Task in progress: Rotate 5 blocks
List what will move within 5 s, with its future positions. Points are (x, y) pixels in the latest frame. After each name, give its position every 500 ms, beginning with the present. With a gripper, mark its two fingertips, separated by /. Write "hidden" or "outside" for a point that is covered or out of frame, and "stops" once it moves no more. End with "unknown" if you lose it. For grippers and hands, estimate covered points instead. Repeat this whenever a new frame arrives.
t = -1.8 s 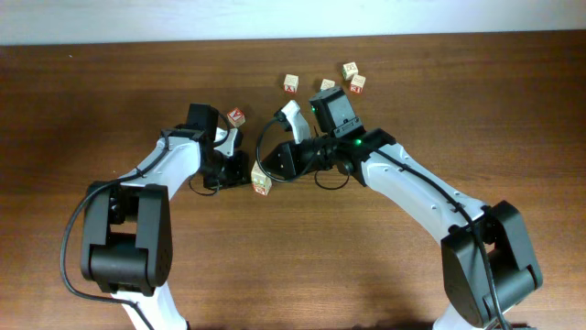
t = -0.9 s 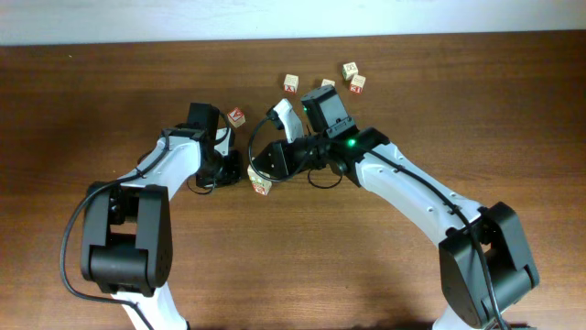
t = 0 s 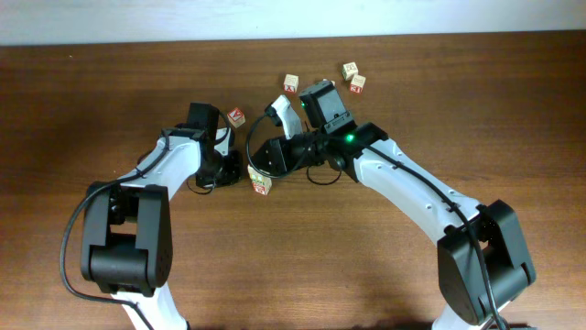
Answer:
robot's left gripper: (235, 179)/(235, 179) (235, 179)/(235, 179) (234, 178)/(234, 178) (209, 146)/(209, 146) (191, 134)/(191, 134) (152, 108)/(173, 110) (106, 122)/(174, 127) stops
robot's right gripper: (251, 164)/(258, 162) (249, 164)/(257, 162) (248, 161)/(256, 159) (312, 141)/(329, 138) (353, 133)/(381, 126) (390, 122)/(428, 113) (417, 142)/(477, 129) (396, 136)/(448, 126) (396, 106)/(451, 93) (400, 91)/(456, 69) (407, 116)/(463, 96)

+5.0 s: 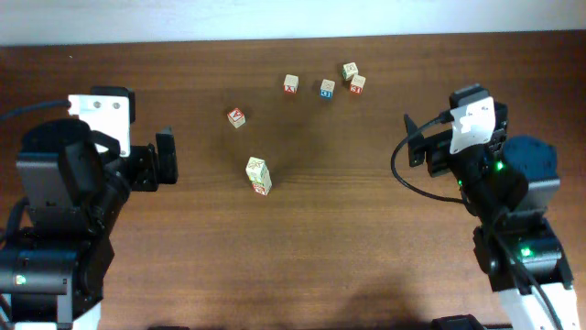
robot's left gripper: (106, 124)/(174, 128) (106, 123)/(174, 128) (106, 124)/(174, 128) (106, 123)/(174, 128) (106, 123)/(174, 128) (106, 123)/(174, 128) (119, 151)/(181, 153) (136, 180)/(192, 181) (145, 198)/(198, 199) (144, 202)/(198, 203) (149, 207)/(201, 208)
robot's right gripper: (407, 116)/(463, 96) (406, 155)/(461, 135) (404, 184)/(456, 167) (398, 202)/(448, 187) (392, 210)/(439, 193) stops

